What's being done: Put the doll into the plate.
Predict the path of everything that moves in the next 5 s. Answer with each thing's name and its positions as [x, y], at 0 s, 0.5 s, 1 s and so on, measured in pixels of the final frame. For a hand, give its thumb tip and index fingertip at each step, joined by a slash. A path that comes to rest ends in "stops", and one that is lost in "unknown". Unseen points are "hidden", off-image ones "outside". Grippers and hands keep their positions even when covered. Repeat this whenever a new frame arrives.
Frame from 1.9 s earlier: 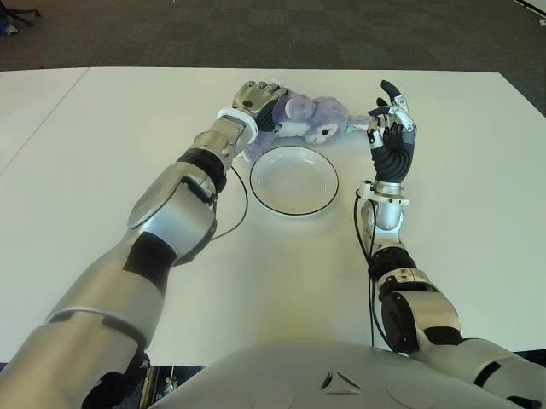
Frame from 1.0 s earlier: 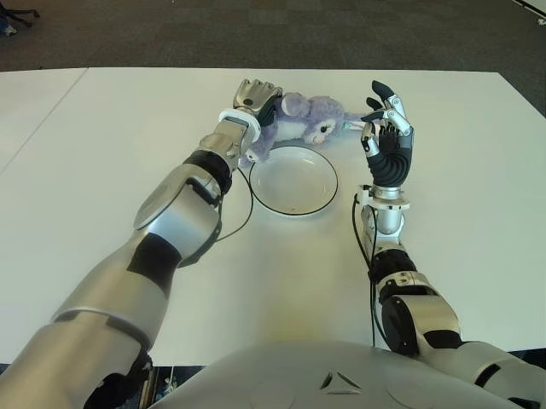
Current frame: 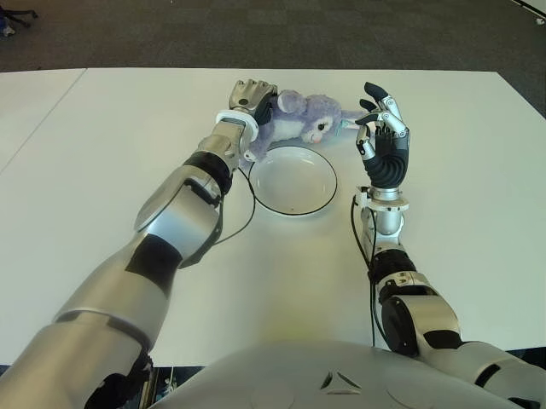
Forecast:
left robot hand: [273, 106]/[276, 93] [274, 104]/[277, 91] [274, 96]/[278, 85] [273, 81]/[276, 72] [273, 63]/[276, 54] [273, 52]/[276, 41] [275, 41]/[279, 30] [303, 65]/[304, 19] [317, 86]/[319, 31] [320, 106]/[326, 57] [320, 124]/[328, 79]
right robot hand: [355, 122]/[366, 84] [354, 123]/[363, 84] [353, 123]/[361, 85] [351, 124]/[360, 85] [350, 124]/[358, 86] [349, 125]/[355, 89] stops

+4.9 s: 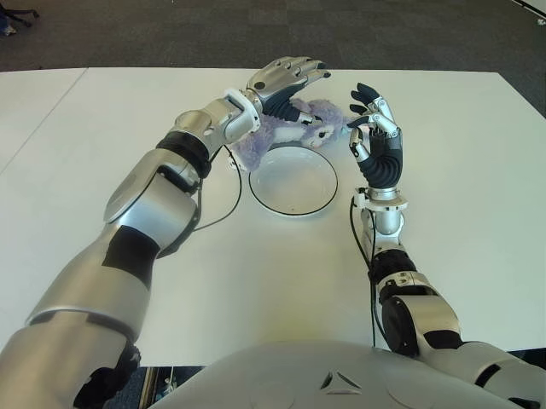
left robot hand: [322, 120]/[330, 75] [313, 139]/[320, 95] [307, 146]/[311, 104] [303, 143]/[309, 103] [299, 140]/[307, 102] [296, 130]/[303, 103] [293, 123]/[299, 103] [290, 122]/[297, 102] [289, 121]/[296, 101] [286, 118]/[293, 97] [281, 114]/[288, 94]
right robot hand: [346, 125]/[352, 92] [347, 124]/[354, 90] [348, 124]/[361, 83] [349, 124]/[361, 83] [349, 124]/[362, 83] [350, 124]/[362, 83] [352, 123]/[364, 82] [354, 122]/[368, 81] [357, 120]/[371, 80] [352, 118]/[371, 81] [352, 120]/[370, 81]

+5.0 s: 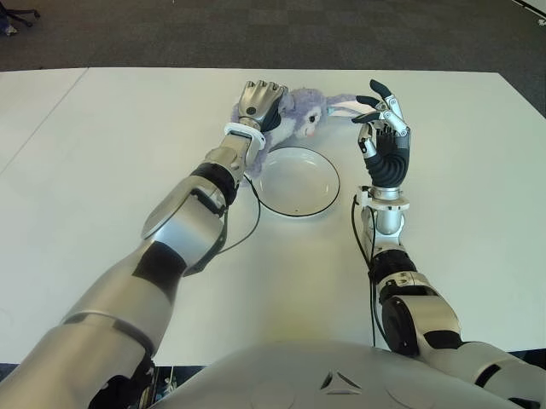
purple plush rabbit doll: [283, 118] [282, 116] [281, 113] [282, 108] [286, 99] [293, 88] [300, 77] [310, 65] [326, 57] [328, 71] [320, 95]
left robot hand: [281, 114]/[288, 94] [278, 112]/[285, 91] [276, 109]/[283, 88] [276, 103]/[283, 82] [279, 93]/[286, 72] [283, 82]/[291, 59] [288, 71]/[297, 44] [297, 59]/[309, 29] [311, 50]/[326, 14] [313, 65]/[329, 30] [304, 90]/[320, 60]
right robot hand: [352, 120]/[370, 81] [357, 120]/[370, 81] [357, 120]/[369, 81] [357, 119]/[369, 82] [357, 118]/[365, 85] [358, 117]/[367, 86] [359, 116]/[368, 86] [359, 116]/[368, 87] [359, 116]/[368, 87] [360, 116]/[367, 90] [362, 115]/[365, 100]

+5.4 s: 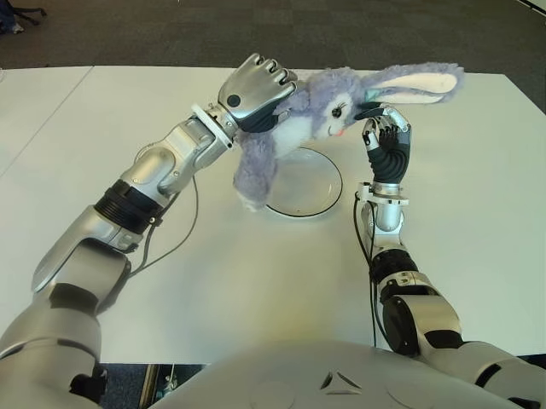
purple plush rabbit doll: [306, 115] [282, 148] [282, 156] [284, 159] [286, 162] [287, 165] [288, 168] [291, 173] [294, 177] [298, 183] [301, 190]
white plate with dark rim: [298, 181] [298, 181] [298, 182] [299, 182] [300, 182] [300, 182] [302, 183] [306, 186] [310, 188] [316, 193] [324, 202]
left robot hand: [290, 112]/[302, 85] [282, 131]/[294, 109] [280, 141]/[291, 122] [283, 145]/[294, 125] [284, 151]/[296, 129] [285, 155]/[297, 132] [287, 158]/[298, 135] [294, 165]/[303, 142] [300, 173]/[308, 149] [306, 179]/[314, 156] [311, 186]/[320, 163]
right robot hand: [355, 118]/[360, 105] [362, 112]/[377, 83] [361, 115]/[375, 85] [361, 131]/[378, 91] [383, 134]/[390, 108] [395, 136]/[396, 117] [392, 136]/[396, 116] stops

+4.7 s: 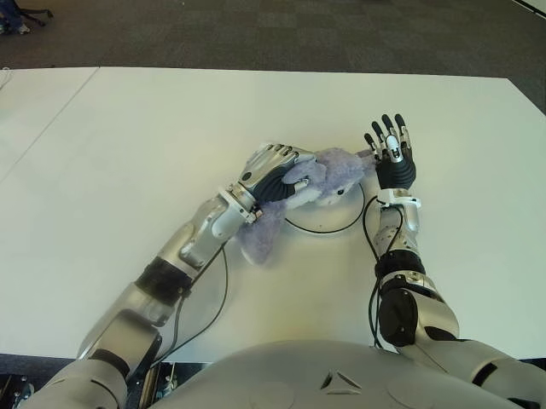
purple plush rabbit doll: [300, 186] [302, 193] [300, 195] [295, 189] [290, 184] [285, 178] [285, 182] stops
white plate with dark rim: [320, 197] [327, 205] [327, 205] [323, 202] [319, 199] [315, 195] stops
left robot hand: [308, 181]/[317, 158] [313, 188]/[322, 166] [320, 209]/[329, 174] [294, 194]/[307, 150] [268, 179]/[284, 126] [242, 164]/[261, 102] [169, 103]/[171, 32] [132, 72]/[131, 16] [104, 50]/[103, 13] [98, 41]/[98, 24] [177, 84]/[180, 89]

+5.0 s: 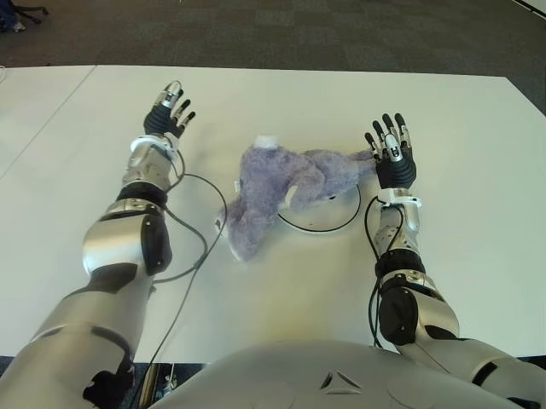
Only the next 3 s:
purple plush rabbit doll: [285, 183] [285, 183] [289, 184] [292, 185] stops
left robot hand: [177, 84]/[180, 89] [223, 124]/[208, 115] [233, 131]/[212, 116] [243, 138]/[216, 117] [253, 146]/[219, 118] [250, 145]/[217, 119] [247, 143]/[214, 119]
right robot hand: [390, 138]/[398, 114] [391, 139]/[398, 114] [383, 140]/[398, 115] [375, 141]/[398, 115] [367, 142]/[398, 116] stops

